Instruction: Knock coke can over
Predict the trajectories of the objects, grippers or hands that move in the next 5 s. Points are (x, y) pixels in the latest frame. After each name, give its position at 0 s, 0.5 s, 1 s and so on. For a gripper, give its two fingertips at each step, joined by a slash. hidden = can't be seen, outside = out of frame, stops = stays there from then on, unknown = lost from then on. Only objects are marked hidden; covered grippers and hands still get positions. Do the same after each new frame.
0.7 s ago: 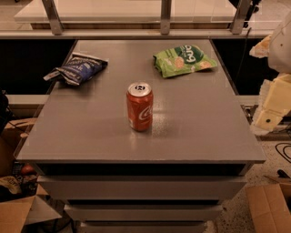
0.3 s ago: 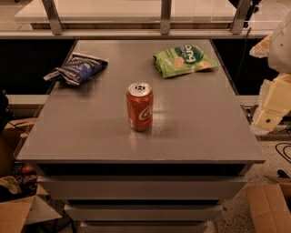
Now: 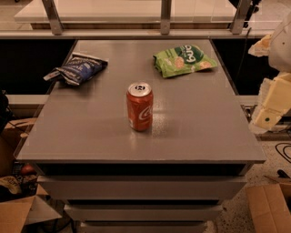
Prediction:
red coke can: (140, 107) (140, 107) (140, 107) (140, 107) (140, 107) (140, 107) (140, 107) (140, 107) (139, 108) (138, 108) (143, 101)
robot gripper: (256, 130)/(250, 51) (225, 132)/(215, 61) (202, 134)/(193, 68) (184, 137)/(177, 73) (172, 137)/(166, 78) (163, 137)/(158, 81) (154, 135)/(151, 83) (146, 134)/(144, 84) (136, 126)/(138, 89) (128, 117)/(133, 94) (131, 110)/(135, 88)

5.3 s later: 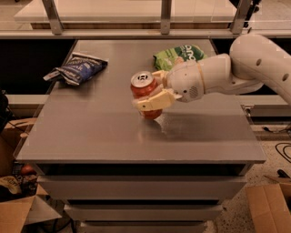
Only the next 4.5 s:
red coke can: (147, 95) (152, 87) (153, 83) (145, 91) (135, 101) (128, 108) (124, 112) (122, 114) (121, 115) (121, 126)
robot gripper: (135, 105)/(138, 82) (142, 99)/(143, 76) (143, 99)/(141, 74) (139, 109)/(133, 81) (135, 119)/(125, 90) (128, 127)/(118, 97) (124, 130)/(114, 101) (123, 133)/(112, 104) (123, 135)/(111, 106) (135, 145)/(98, 91)

